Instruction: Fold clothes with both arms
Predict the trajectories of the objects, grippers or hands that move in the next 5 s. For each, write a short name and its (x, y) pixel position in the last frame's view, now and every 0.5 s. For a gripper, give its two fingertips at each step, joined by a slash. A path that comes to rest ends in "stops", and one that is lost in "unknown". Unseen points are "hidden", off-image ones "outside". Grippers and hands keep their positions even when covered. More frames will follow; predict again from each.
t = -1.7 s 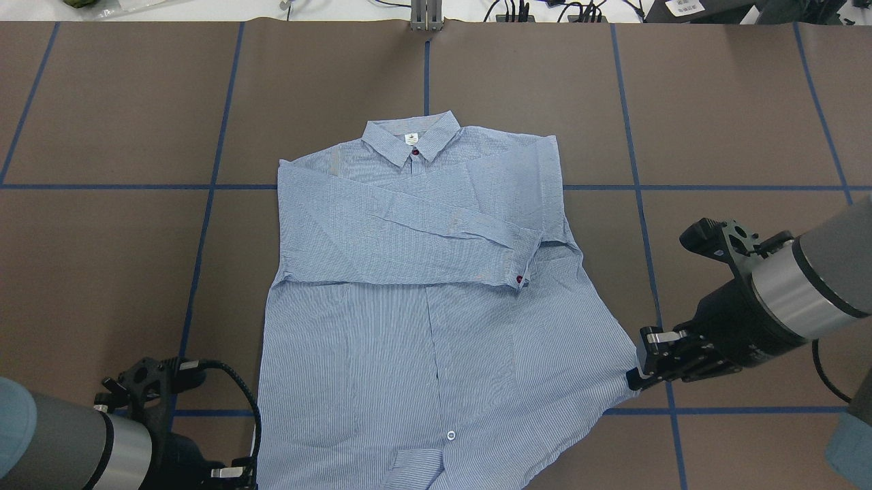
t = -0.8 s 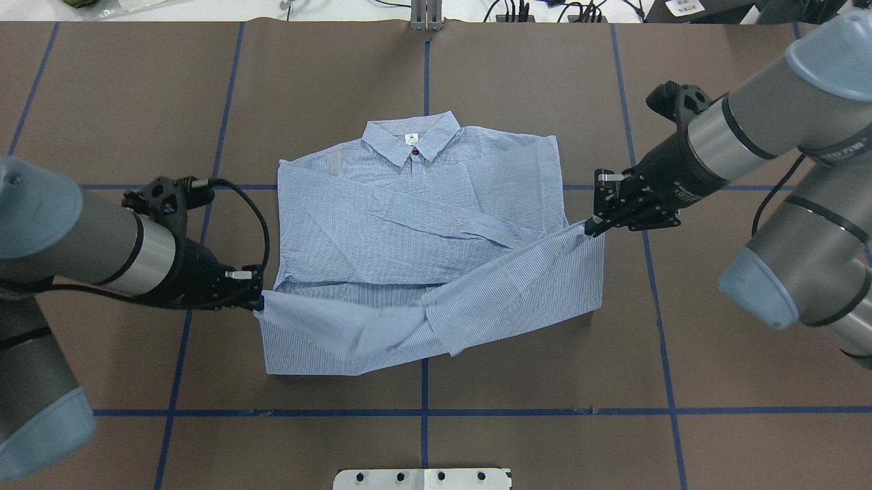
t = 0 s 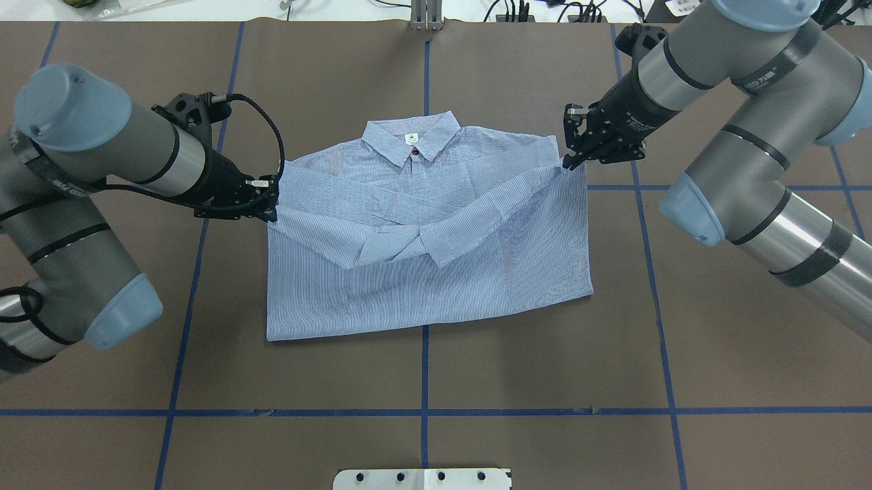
robot's left gripper: (272, 217)/(273, 216) (272, 184)/(273, 183) (274, 169)/(274, 169) (274, 167)/(275, 166) (271, 167)/(272, 166) (263, 160)/(270, 158) (218, 140)/(259, 126) (209, 137)/(253, 121) stops
robot's right gripper: (566, 165)/(567, 165) (565, 148)/(566, 149) (564, 141)/(564, 141) (562, 137)/(563, 138) (563, 140)/(564, 140) (557, 138)/(570, 144) (542, 141)/(585, 160) (548, 201)/(593, 216) (546, 238)/(590, 250) (551, 245)/(590, 255) (562, 252)/(580, 256)

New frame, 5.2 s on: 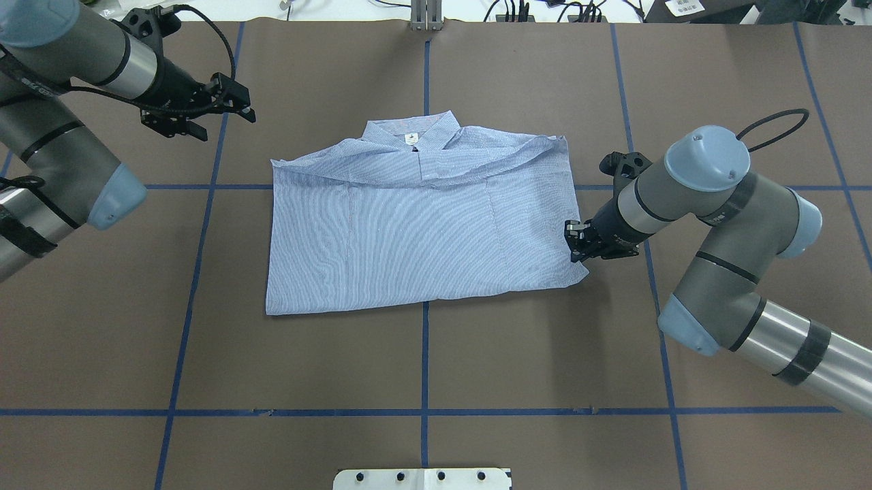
blue striped shirt: (425, 219) (429, 224) (462, 251) (504, 308) (511, 347) stops
robot's left gripper: (209, 135)/(253, 119) (210, 134)/(254, 118) (213, 129)/(258, 112) (213, 127)/(259, 110) (211, 127)/(256, 110) (216, 143)/(262, 127) (271, 249)/(318, 227) (323, 344)/(369, 317) (327, 348)/(370, 322) (317, 333)/(357, 308) (325, 328)/(351, 312)
robot's right gripper: (569, 257)/(579, 259) (576, 273)/(577, 273) (611, 333)/(612, 333) (640, 432)/(641, 432) outside (585, 457)/(624, 456) (582, 328)/(633, 339) (590, 273)/(640, 288) (590, 264)/(640, 279) stops

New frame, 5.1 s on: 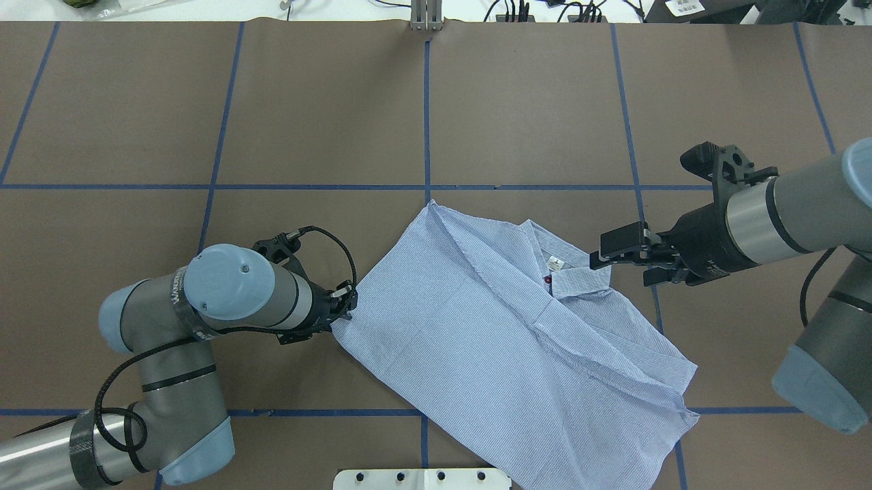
blue striped shirt: (511, 347) (510, 343) (492, 313) (451, 260) (444, 247) stops
robot's left gripper: (329, 326)/(348, 314) (341, 310)/(342, 309) (344, 208)/(345, 208) (351, 119)/(352, 119) (369, 95)/(370, 94) (343, 106)/(374, 91) (290, 140)/(329, 123) (265, 163)/(307, 145) (267, 167)/(309, 149) (271, 170)/(313, 152) (276, 175)/(318, 158)
robot's right gripper: (592, 263)/(641, 279) (593, 261)/(642, 277) (599, 251)/(648, 268) (603, 242)/(652, 260) (605, 239)/(653, 257) (589, 234)/(638, 251) (518, 231)/(573, 238) (462, 230)/(514, 230) (450, 249)/(499, 244) (452, 256)/(500, 251) (480, 257)/(529, 249)

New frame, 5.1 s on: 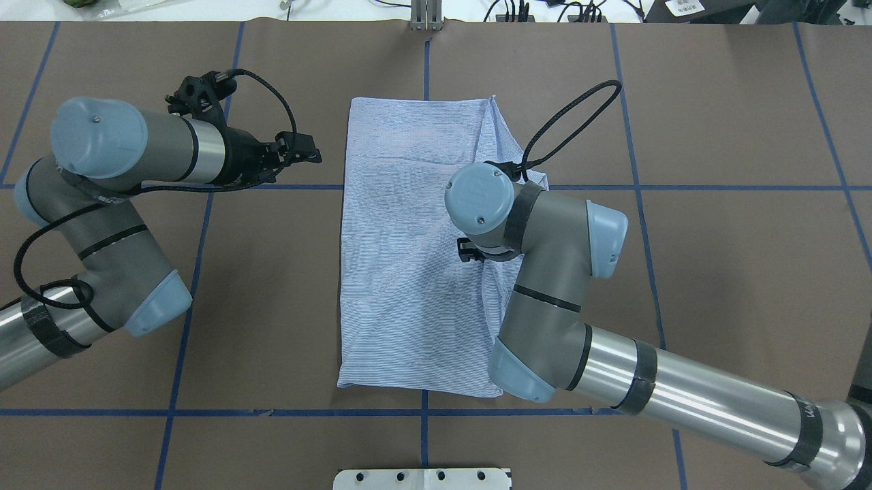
robot's left gripper: (276, 175)/(318, 158) (280, 177)/(322, 159) (285, 181)/(327, 163) (298, 199)/(341, 179) (298, 200)/(340, 181) (296, 201)/(339, 181) (296, 201)/(338, 181) (295, 202)/(337, 182) (295, 203)/(337, 184) (296, 205)/(338, 186) (321, 251)/(362, 230)
robot's right gripper: (487, 258)/(537, 250) (545, 252)/(594, 241) (547, 243)/(599, 230) (506, 274)/(563, 273) (471, 324)/(525, 332) (478, 350)/(521, 355) (486, 359)/(523, 363) (505, 363)/(511, 364) (516, 359)/(517, 359) (527, 357)/(528, 357) (501, 350)/(536, 355)

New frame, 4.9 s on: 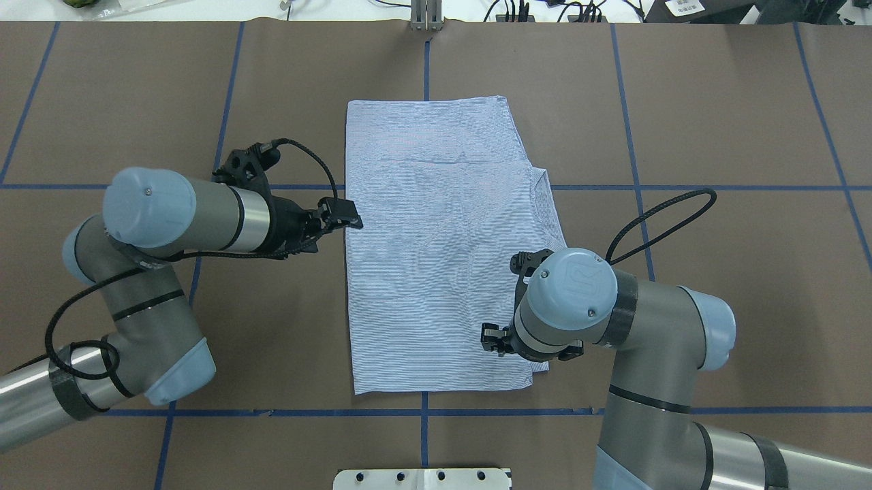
robot's left gripper: (316, 242)/(358, 221) (343, 317)/(383, 290) (351, 363)/(392, 334) (351, 385)/(393, 356) (354, 389)/(393, 362) (358, 389)/(390, 367) (372, 382)/(381, 375) (379, 379)/(380, 378) stops
robot's right gripper: (504, 352)/(537, 356) (480, 335)/(535, 343) (477, 328)/(532, 336) (478, 324)/(533, 332) (479, 322)/(534, 330) (480, 320)/(536, 329) (481, 320)/(536, 328) (479, 323)/(534, 334) (476, 341)/(529, 357) (495, 343)/(546, 362) (501, 346)/(551, 364)

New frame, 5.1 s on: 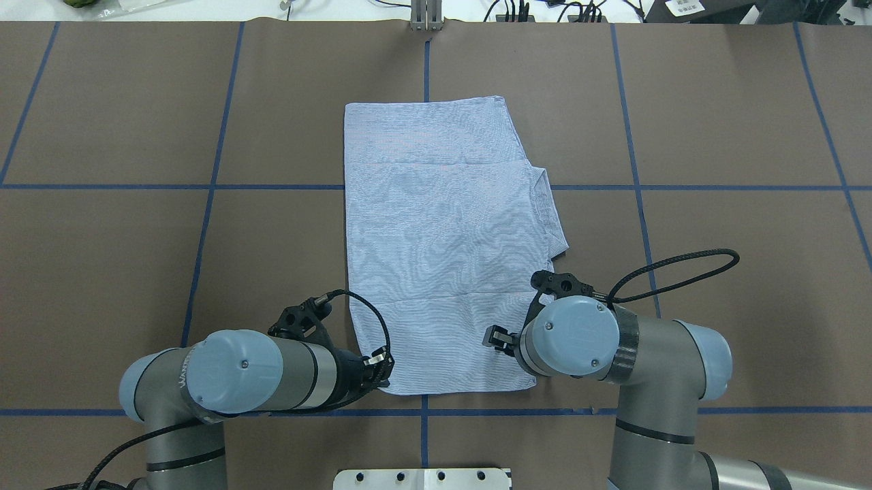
blue striped shirt: (448, 248) (448, 248) (448, 248) (448, 248) (448, 248) (448, 248) (448, 248) (448, 248) (451, 249) (447, 257) (442, 267)
robot's right gripper: (501, 346)/(551, 364) (504, 349)/(546, 363) (520, 355)/(525, 357) (516, 353)/(531, 358) (503, 346)/(551, 363) (504, 347)/(555, 364) (506, 348)/(556, 366) (508, 350)/(551, 365) (512, 351)/(543, 363) (520, 351)/(530, 355) (518, 351)/(521, 352)

